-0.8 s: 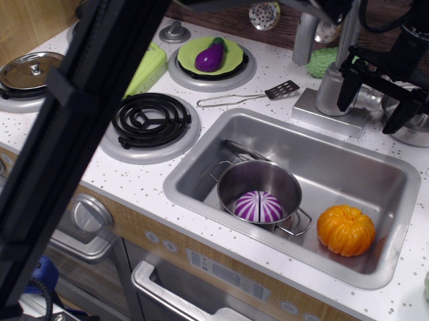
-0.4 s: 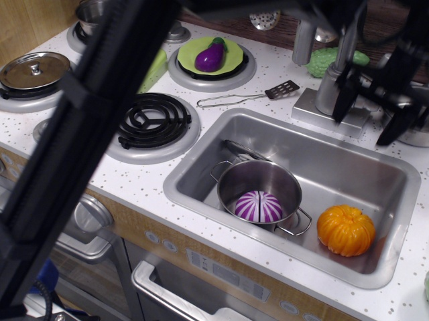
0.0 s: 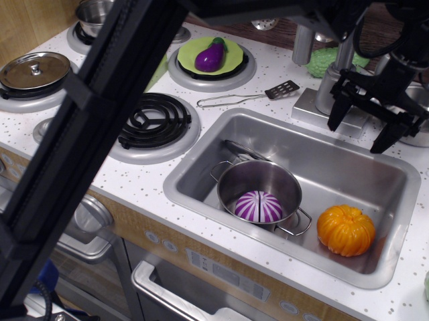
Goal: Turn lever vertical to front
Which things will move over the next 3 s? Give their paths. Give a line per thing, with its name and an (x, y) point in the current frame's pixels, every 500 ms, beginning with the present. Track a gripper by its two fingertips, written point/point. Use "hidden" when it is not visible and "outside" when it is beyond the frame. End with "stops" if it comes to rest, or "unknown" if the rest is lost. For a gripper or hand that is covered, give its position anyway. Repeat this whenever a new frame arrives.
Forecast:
silver faucet lever: (379, 83) (379, 83) (379, 83) (379, 83) (379, 83) (378, 87) (375, 94)
black gripper: (332, 130)/(374, 152) (345, 100)/(384, 126) (353, 80)/(389, 108) (360, 62)/(397, 89) (371, 53)/(402, 72) (373, 68)/(395, 79) (368, 82)/(390, 92)

